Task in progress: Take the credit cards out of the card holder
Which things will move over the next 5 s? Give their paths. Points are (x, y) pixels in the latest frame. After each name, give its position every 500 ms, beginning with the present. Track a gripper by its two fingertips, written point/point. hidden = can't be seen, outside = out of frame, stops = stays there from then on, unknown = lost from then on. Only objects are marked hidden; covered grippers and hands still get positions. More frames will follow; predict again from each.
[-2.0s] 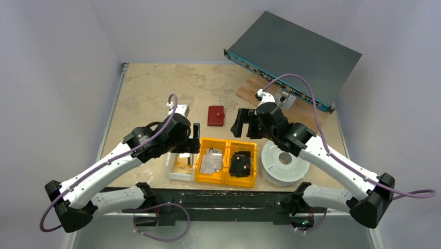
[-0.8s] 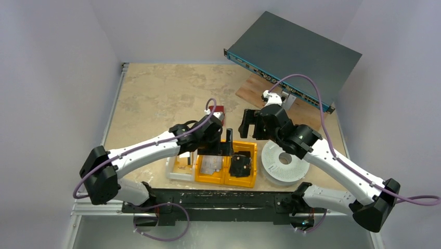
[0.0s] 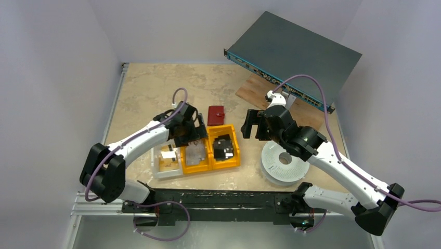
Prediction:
yellow and white three-bin tray: (196, 152) (171, 149) (159, 135) (153, 127) stops
red card holder: (216, 116) (216, 116) (216, 116) (216, 116) (216, 116) (216, 116) (216, 116) (216, 125) (216, 150) (215, 163) (215, 164)
robot's left gripper: (188, 144)/(207, 137) (158, 145)/(175, 133) (151, 122)/(166, 110) (148, 111)/(164, 100) (160, 115)/(179, 106) (167, 152)/(187, 147) (164, 158)/(184, 154) (165, 162)/(185, 157) (176, 168)/(195, 163) (198, 166)/(208, 163) (209, 161)/(211, 161)
robot's right gripper: (242, 128)/(264, 128) (239, 130)/(260, 129) (235, 132)/(256, 131) (235, 132)/(255, 131) (222, 125)/(242, 124) (212, 110)/(222, 110) (216, 112)/(222, 111) (219, 116)/(220, 116) (216, 150)/(217, 150) (216, 156)/(217, 156) (215, 158)/(216, 158)

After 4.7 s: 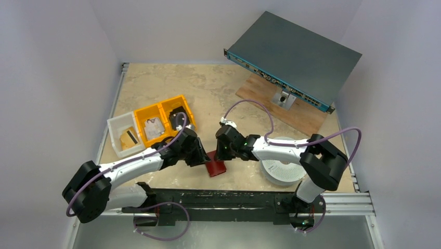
robot's left gripper: (206, 162)/(210, 160) (209, 162)/(211, 161) (209, 162)/(210, 161) (208, 162)/(209, 162) (208, 163)/(209, 162) (208, 163)/(209, 162) (191, 159)/(198, 157) (188, 165)/(195, 164) (194, 166)/(199, 165) (197, 167)/(200, 167) (200, 166)/(203, 166)
robot's right gripper: (215, 157)/(216, 157) (215, 157)/(216, 157) (213, 156)/(218, 156) (214, 161)/(218, 160) (216, 160)/(217, 160) (219, 156)/(220, 156) (211, 153)/(212, 153) (215, 152)/(216, 152) (240, 160)/(241, 160) stops

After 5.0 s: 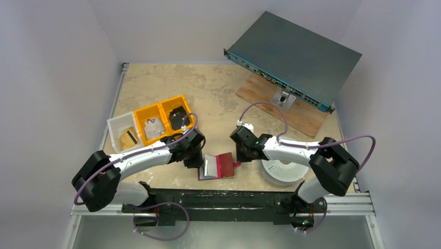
red card holder: (216, 166) (213, 166) (210, 168) (206, 171) (206, 171) (206, 171) (207, 171) (208, 171) (209, 171) (211, 170) (213, 170)
robot's left gripper: (200, 166)/(204, 165) (205, 164)/(208, 164) (215, 166)/(218, 165) (216, 166)/(219, 165) (211, 164)/(214, 164) (191, 168)/(194, 168) (192, 170)/(193, 169) (196, 168)/(197, 168) stops
robot's right gripper: (238, 159)/(239, 159) (234, 158)/(235, 158) (225, 157)/(230, 156) (223, 164)/(224, 164) (217, 168)/(218, 168) (212, 170)/(214, 170) (208, 171)/(211, 171) (206, 171)/(209, 171) (209, 171)/(210, 171) (211, 170)/(212, 170) (212, 170)/(214, 170)

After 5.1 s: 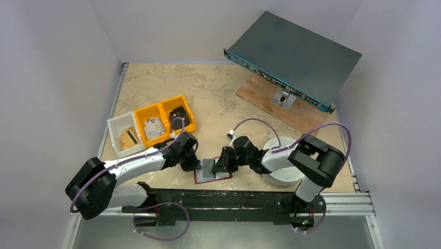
black credit card: (209, 169) (210, 168) (212, 168) (214, 168) (216, 168) (216, 167) (217, 167) (221, 167) (220, 161) (217, 154) (215, 152)
robot's left gripper: (199, 169)/(199, 169) (199, 169)/(199, 169) (199, 168)/(200, 168) (200, 168)/(201, 168) (200, 168)/(201, 168) (200, 168)/(201, 168) (200, 168)/(201, 168) (200, 168)/(201, 168) (190, 172)/(191, 172) (192, 162)/(202, 159) (199, 158)/(208, 154)
robot's right gripper: (213, 170)/(214, 170) (215, 169)/(216, 169) (213, 168)/(217, 169) (218, 168)/(219, 168) (220, 168)/(221, 168) (221, 167)/(223, 167) (221, 167)/(222, 167) (226, 166)/(227, 166) (229, 162)/(230, 162) (223, 152)/(223, 152) (220, 150)/(221, 151)

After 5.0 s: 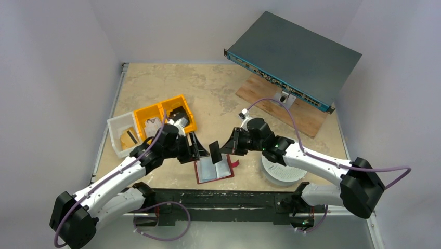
black credit card: (215, 152) (213, 149) (211, 145) (198, 139) (178, 118) (181, 115) stops
robot's left gripper: (199, 157)/(209, 154) (206, 151)/(212, 148) (213, 146)/(213, 146) (201, 140)/(202, 140) (179, 119)/(179, 118) (177, 112)/(179, 111) (170, 112)/(181, 106) (171, 135)/(185, 129) (176, 149)/(189, 145) (176, 153)/(190, 150) (177, 155)/(190, 151)
robot's right gripper: (220, 150)/(221, 150) (218, 145)/(218, 145) (218, 146)/(218, 146) (219, 143)/(232, 146) (226, 145)/(242, 146) (229, 144)/(245, 144) (232, 142)/(249, 142) (214, 153)/(233, 149) (207, 161)/(224, 156) (205, 164)/(220, 160) (204, 167)/(218, 163)

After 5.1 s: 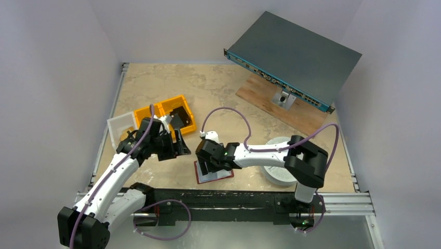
robot's left gripper: (177, 156)/(190, 152) (179, 158)/(191, 154) (191, 165)/(198, 162) (199, 167)/(203, 165) (203, 167)/(207, 166) (202, 168)/(203, 168) (202, 169)/(204, 168) (214, 164)/(220, 162) (216, 164)/(224, 162) (200, 159)/(208, 157) (190, 168)/(193, 167)
robot's right gripper: (204, 169)/(218, 164) (206, 168)/(209, 168) (208, 168)/(209, 168) (207, 168)/(208, 168) (208, 168)/(208, 168) (206, 168)/(209, 168) (208, 160)/(216, 159) (218, 153)/(226, 153) (224, 156)/(233, 156) (212, 162)/(220, 161) (206, 169)/(212, 168)

